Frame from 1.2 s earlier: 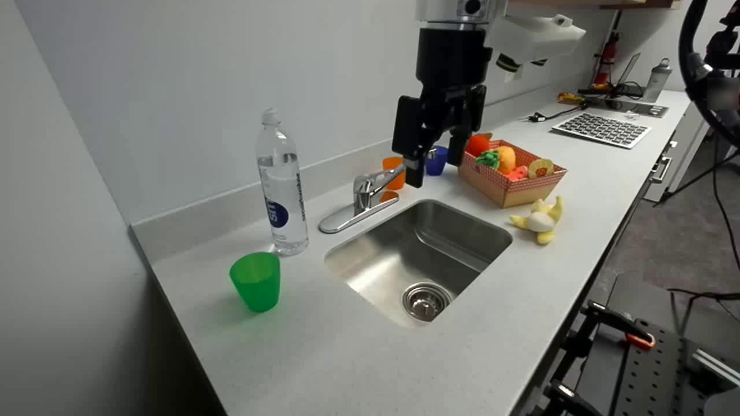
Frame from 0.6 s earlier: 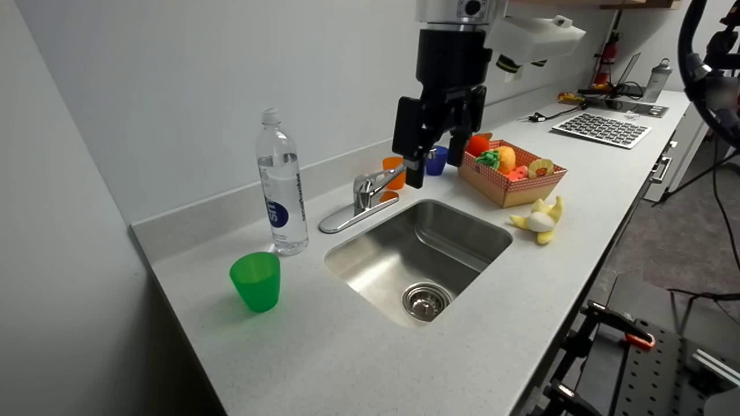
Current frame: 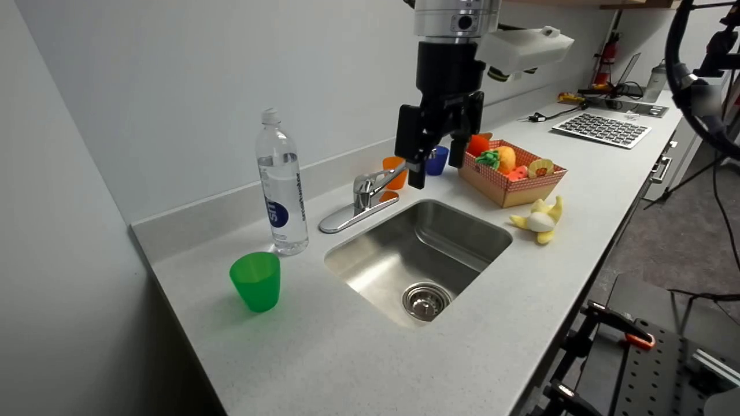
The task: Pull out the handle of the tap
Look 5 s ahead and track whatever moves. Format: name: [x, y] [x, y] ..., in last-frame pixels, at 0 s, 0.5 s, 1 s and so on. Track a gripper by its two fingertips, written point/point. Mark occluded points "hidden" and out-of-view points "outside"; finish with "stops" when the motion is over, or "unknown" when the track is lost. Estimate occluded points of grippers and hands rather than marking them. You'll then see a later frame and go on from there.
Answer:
gripper: [454, 165]/[419, 184] [444, 156]/[409, 170] [425, 154]/[390, 167] [424, 155]/[389, 168] [426, 168]/[393, 182] [412, 174]/[381, 186] [400, 182]/[380, 191] [391, 183]/[388, 185] [381, 169]/[378, 170] [374, 156]/[371, 157] [370, 157]/[367, 158]

